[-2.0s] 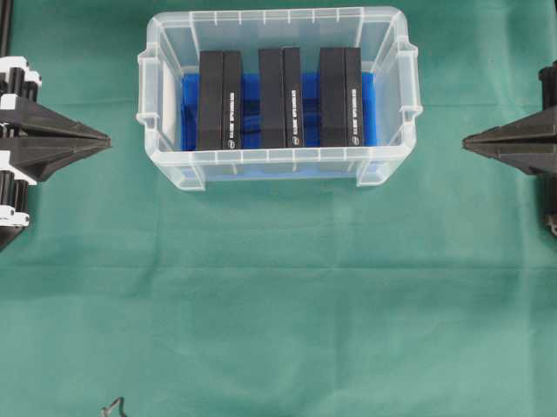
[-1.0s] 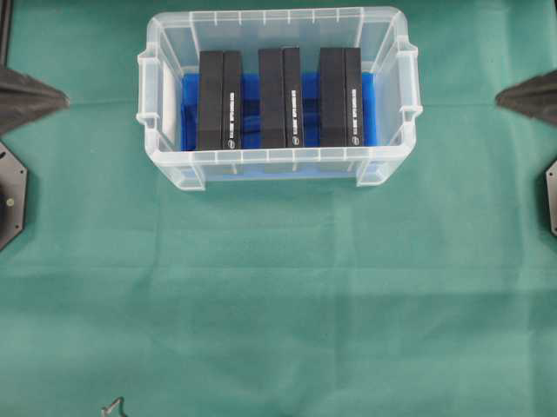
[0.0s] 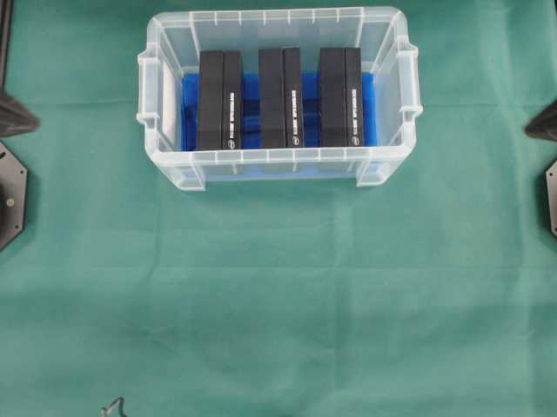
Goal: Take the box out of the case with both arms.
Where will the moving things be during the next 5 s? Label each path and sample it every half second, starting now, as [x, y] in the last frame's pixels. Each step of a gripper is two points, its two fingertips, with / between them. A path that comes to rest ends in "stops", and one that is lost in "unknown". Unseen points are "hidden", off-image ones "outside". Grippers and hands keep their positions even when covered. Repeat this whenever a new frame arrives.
robot's left gripper: [38, 121]/[38, 128] outside outside outside outside outside outside outside/[30, 76] outside/[41, 69] outside/[73, 71] [59, 58]/[136, 62]
robot's right gripper: [536, 140]/[536, 136] outside outside outside outside outside [555, 31]/outside [519, 26]/outside [522, 26]/outside [501, 32]/outside [414, 32]/[486, 28]

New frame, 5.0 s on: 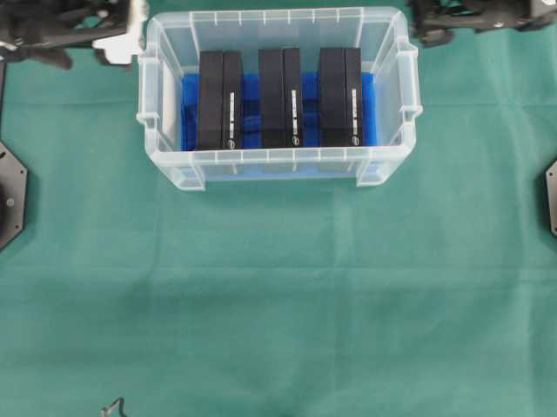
robot's left gripper: [59, 58]/[136, 62] [131, 53]/[207, 61] [166, 44]/[242, 54] [168, 44]/[244, 54] [169, 44]/[245, 54] [169, 44]/[244, 54] [168, 44]/[244, 54] [168, 44]/[243, 54] [167, 44]/[243, 55] [167, 60]/[238, 70] [170, 79]/[235, 87]
robot's right gripper: [413, 32]/[485, 28] [351, 37]/[422, 29] [321, 37]/[392, 28] [320, 39]/[391, 30] [317, 38]/[389, 30] [317, 38]/[388, 30] [317, 39]/[388, 31] [316, 40]/[388, 31] [316, 40]/[388, 31] [315, 55]/[383, 47] [316, 73]/[381, 66]

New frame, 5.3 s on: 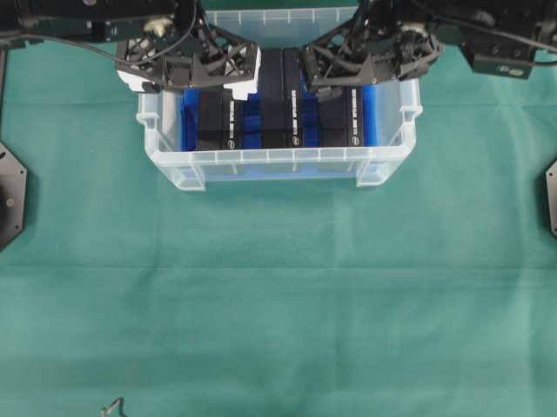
black camera box: [219, 104] [221, 104] [222, 104] [220, 104] [217, 104] [217, 104] [215, 105] [210, 106] [211, 88] [211, 74] [209, 64]
black camera box: [340, 102] [340, 102] [336, 102] [334, 102] [338, 101] [341, 101] [343, 98] [348, 91] [354, 62] [358, 41] [359, 30]
robot's left gripper: [174, 88]/[237, 94] [183, 94]/[243, 101] [181, 96]/[242, 102] [181, 96]/[241, 103] [184, 100]/[228, 105] [184, 100]/[228, 105] [184, 100]/[227, 105] [182, 96]/[227, 104] [194, 57]/[245, 65] [174, 13]/[233, 20] outside/[231, 0]
robot's right gripper: [317, 85]/[380, 78] [312, 97]/[373, 89] [309, 104]/[369, 95] [309, 104]/[368, 96] [325, 100]/[368, 95] [323, 98]/[366, 94] [325, 95]/[367, 92] [327, 66]/[373, 64] [329, 25]/[380, 23] outside outside

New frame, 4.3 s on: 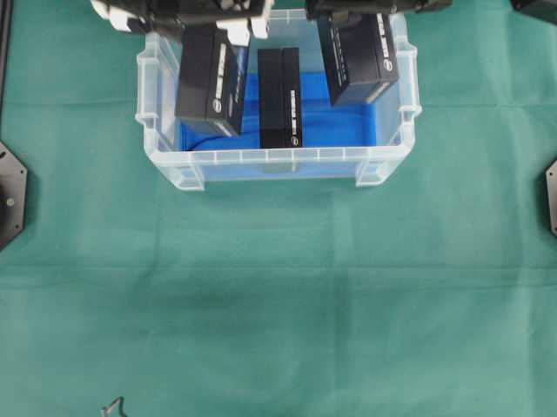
black camera box: [212, 78] [210, 68] [208, 59] [205, 49] [205, 49] [205, 49] [205, 49] [210, 69] [212, 138] [211, 224] [209, 263]
black camera box: [357, 45] [359, 35] [360, 24] [362, 14] [362, 14] [362, 15] [362, 16] [367, 44] [371, 113] [376, 195] [387, 246]
robot's left gripper: [181, 30]/[236, 38] outside/[228, 4] outside/[230, 0] outside outside outside outside [172, 10]/[234, 18] [181, 93]/[245, 104] [170, 203]/[236, 216] [169, 242]/[235, 256]
robot's right gripper: [330, 5]/[383, 3] outside outside outside outside outside outside [340, 4]/[400, 1] [340, 90]/[401, 83] [352, 193]/[415, 184] [363, 235]/[426, 225]

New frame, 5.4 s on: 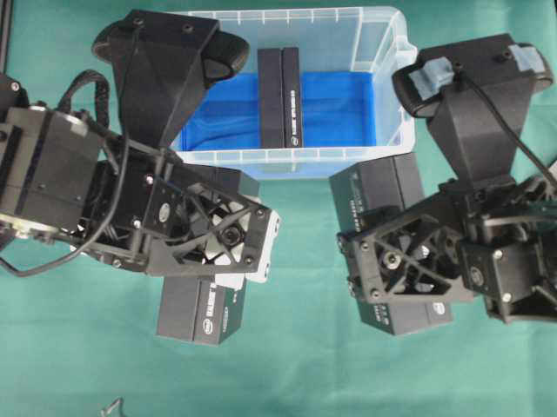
black camera box: [208, 255] [207, 252] [207, 250] [206, 251] [215, 269] [215, 273] [220, 279] [225, 284] stops
black camera box: [392, 244] [395, 240] [398, 236] [390, 239] [363, 262] [345, 275] [341, 278] [336, 280] stops
robot's left gripper: [166, 230]/[232, 244] [166, 231]/[233, 243] [167, 228]/[234, 238] [168, 230]/[232, 241] [180, 253]/[233, 261] [185, 268]/[231, 273] [192, 282]/[238, 286] [183, 284]/[247, 291] [185, 285]/[248, 291] [182, 277]/[250, 285] [157, 237]/[238, 249]
robot's right gripper: [367, 230]/[431, 221] [374, 224]/[438, 211] [374, 222]/[438, 208] [364, 229]/[426, 215] [333, 253]/[384, 243] [333, 270]/[378, 264] [328, 274]/[372, 267] [317, 276]/[379, 267] [316, 276]/[377, 268] [328, 263]/[395, 253] [344, 235]/[420, 220]

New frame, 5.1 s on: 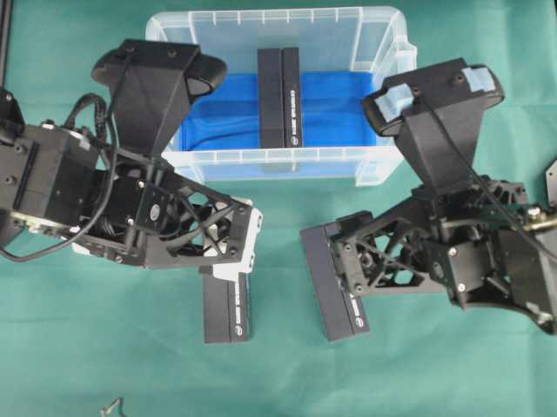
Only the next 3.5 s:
robot's left gripper: [154, 230]/[236, 244] [152, 227]/[234, 241] [108, 235]/[190, 250] [3, 225]/[83, 231] outside/[66, 229] outside/[64, 201] outside/[70, 129] outside/[74, 100]
robot's right gripper: [349, 230]/[427, 215] [352, 229]/[429, 215] [407, 231]/[480, 215] [507, 199]/outside [523, 195]/outside [520, 168]/outside [517, 85]/outside [507, 57]/outside

